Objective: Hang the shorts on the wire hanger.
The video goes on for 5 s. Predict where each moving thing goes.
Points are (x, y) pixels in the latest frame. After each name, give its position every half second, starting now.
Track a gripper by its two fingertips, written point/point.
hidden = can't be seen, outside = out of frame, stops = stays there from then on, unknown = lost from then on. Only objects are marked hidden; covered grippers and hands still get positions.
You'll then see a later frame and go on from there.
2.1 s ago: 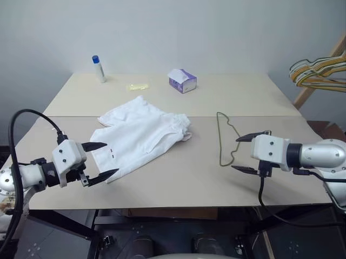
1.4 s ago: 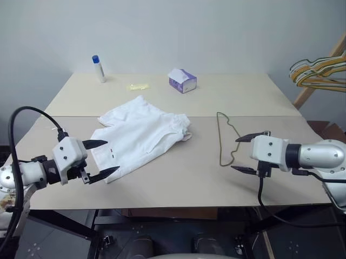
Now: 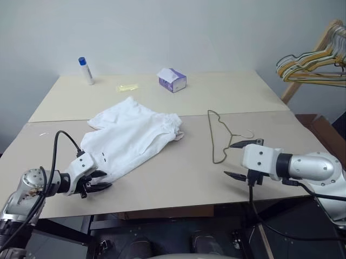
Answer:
white shorts: (128, 137) (126, 138) (124, 142) (124, 143) (123, 143) (129, 146) (138, 157) (139, 141) (141, 53) (142, 107) (142, 148)
green wire hanger: (223, 136) (221, 135) (222, 135) (221, 135) (220, 135) (221, 135) (220, 136) (220, 135) (213, 131) (209, 132) (217, 135)
left gripper: (107, 174)/(112, 184) (104, 178)/(105, 180) (89, 187)/(91, 189) (90, 186)/(92, 189) (91, 186)/(92, 189) (90, 187)/(92, 190) (88, 195)/(90, 198) (79, 165)/(80, 168) (47, 27)/(50, 29) (71, 115)/(73, 118) (80, 192)/(82, 194)
right gripper: (229, 146)/(224, 172) (212, 141)/(209, 165) (189, 128)/(194, 148) (180, 130)/(183, 144) (174, 135)/(175, 141) (181, 147)/(182, 150) (191, 180)/(191, 183) (192, 156)/(192, 158) (204, 49)/(202, 52) (192, 116)/(192, 119) (191, 170)/(191, 173)

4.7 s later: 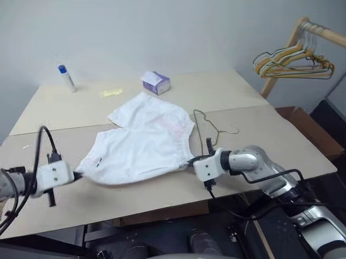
white shorts: (142, 140) (142, 154) (140, 158) (137, 158) (134, 159) (131, 160) (128, 161) (129, 162) (131, 160) (128, 162) (128, 162)
green wire hanger: (209, 133) (222, 137) (222, 137) (217, 135) (212, 134) (209, 133) (207, 133) (207, 132) (198, 87) (170, 87) (163, 87)
left gripper: (83, 173)/(83, 175) (79, 204)/(81, 207) (79, 182)/(75, 211) (104, 159)/(105, 188) (130, 136)/(136, 166) (133, 137)/(138, 167) (136, 138)/(142, 168) (136, 131)/(145, 158) (162, 102)/(164, 103) (164, 90)/(166, 91) (158, 89)/(160, 90)
right gripper: (188, 161)/(188, 164) (193, 176)/(194, 179) (203, 162)/(209, 189) (213, 155)/(215, 173) (223, 148)/(221, 158) (217, 146)/(214, 154) (209, 144)/(208, 149) (207, 142)/(205, 147) (204, 117)/(202, 119) (185, 121)/(183, 124) (188, 120)/(183, 127)

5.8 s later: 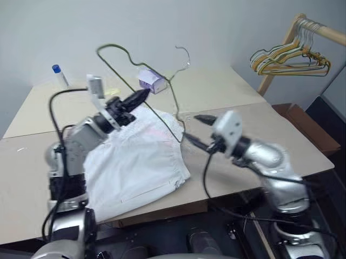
white shorts: (128, 162) (129, 161) (130, 161) (130, 161) (130, 161) (130, 161) (130, 161) (131, 160) (132, 160) (132, 159) (135, 158)
green wire hanger: (152, 88) (136, 78) (143, 78) (146, 81) (149, 77) (172, 96) (207, 135) (221, 153) (216, 151) (207, 143) (197, 133)
left gripper: (148, 89)/(150, 90) (123, 83)/(125, 85) (130, 82)/(132, 84) (133, 84)/(135, 86) (143, 89)/(143, 100) (146, 109)/(145, 128) (141, 137)/(140, 161) (140, 149)/(140, 175) (142, 150)/(141, 176) (143, 152)/(143, 178) (143, 155)/(144, 180)
right gripper: (194, 117)/(183, 133) (190, 141)/(188, 151) (173, 143)/(170, 153) (169, 146)/(167, 151) (169, 143)/(167, 145) (187, 154)/(186, 156) (217, 177)/(216, 179) (229, 188)/(228, 190) (226, 186)/(225, 188) (220, 178)/(219, 180) (210, 168)/(209, 170)

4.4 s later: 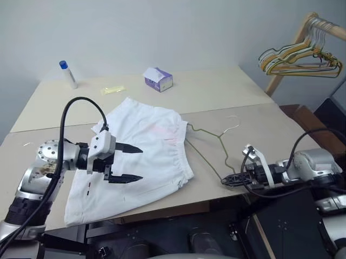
white shorts: (132, 160) (134, 158) (141, 155) (135, 161) (130, 164) (128, 166) (125, 167) (124, 167) (122, 167) (122, 166) (127, 165)
green wire hanger: (209, 145) (198, 136) (194, 121) (176, 122) (163, 124) (158, 126) (152, 128) (149, 118) (146, 112) stops
left gripper: (143, 152)/(143, 178) (143, 155)/(144, 180) (144, 155)/(145, 181) (131, 98)/(137, 126) (126, 93)/(131, 117) (127, 108)/(131, 122) (128, 122)/(130, 127) (124, 117)/(126, 120) (122, 111)/(124, 115) stops
right gripper: (222, 180)/(221, 182) (211, 170)/(210, 173) (207, 159)/(205, 161) (202, 150)/(201, 152) (197, 147)/(196, 150) (193, 147)/(192, 149) (189, 146)/(188, 149) (196, 125)/(192, 137) (192, 151)/(185, 160) (184, 157)/(181, 162) (184, 157)/(183, 159)

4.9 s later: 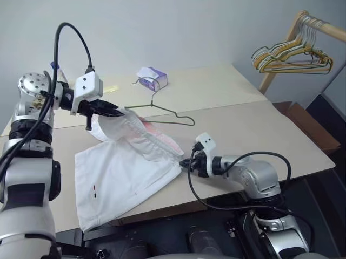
white shorts: (123, 166) (145, 160) (151, 159) (161, 153) (163, 151) (163, 151) (163, 151) (166, 152) (179, 148) (201, 141) (261, 126)
green wire hanger: (148, 111) (151, 112) (151, 116) (155, 116) (157, 115) (158, 114) (160, 115) (166, 115) (191, 109) (230, 101) (316, 94)
left gripper: (122, 111)/(125, 114) (122, 112)/(125, 116) (120, 116)/(123, 120) (126, 114)/(129, 118) (128, 114)/(131, 118) (129, 113)/(132, 116) (130, 113)/(133, 117) (131, 109)/(135, 116) (132, 90)/(138, 108) (138, 76)/(146, 104) (153, 82)/(163, 111)
right gripper: (180, 162)/(180, 164) (200, 138)/(199, 140) (206, 132)/(205, 134) (199, 115)/(198, 117) (189, 111)/(188, 114) (189, 112)/(185, 121) (188, 115)/(183, 125) (187, 122)/(185, 125) (209, 122)/(207, 125) (241, 121)/(239, 123) (310, 108)/(309, 111)

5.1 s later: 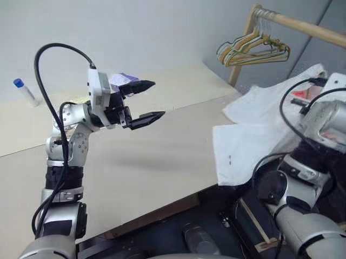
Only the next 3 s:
white shorts: (273, 123) (298, 124) (300, 126) (300, 127) (303, 128) (307, 135) (332, 165)
left gripper: (156, 83)/(165, 112) (158, 93)/(167, 122) (160, 94)/(167, 124) (160, 95)/(168, 125) (161, 95)/(168, 125) (141, 99)/(152, 124) (120, 119)/(136, 137)
right gripper: (324, 105)/(323, 108) outside outside outside outside (287, 58)/(262, 70) (224, 97)/(205, 116)

